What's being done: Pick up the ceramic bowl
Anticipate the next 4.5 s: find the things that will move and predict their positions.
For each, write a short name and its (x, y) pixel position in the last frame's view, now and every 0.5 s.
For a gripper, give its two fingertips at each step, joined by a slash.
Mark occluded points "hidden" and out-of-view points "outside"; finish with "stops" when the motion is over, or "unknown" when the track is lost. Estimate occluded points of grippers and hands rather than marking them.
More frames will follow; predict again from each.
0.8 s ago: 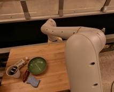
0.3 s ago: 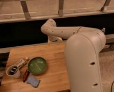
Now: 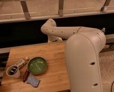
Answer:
robot's right gripper: (50, 46)/(61, 42) (50, 46)/(61, 42) (50, 46)/(61, 42) (49, 46)/(60, 42) (42, 52)/(52, 47) (40, 53)/(51, 49) (40, 58)/(49, 54) (39, 62)/(49, 58) (40, 64)/(47, 61) (43, 62)/(44, 62)

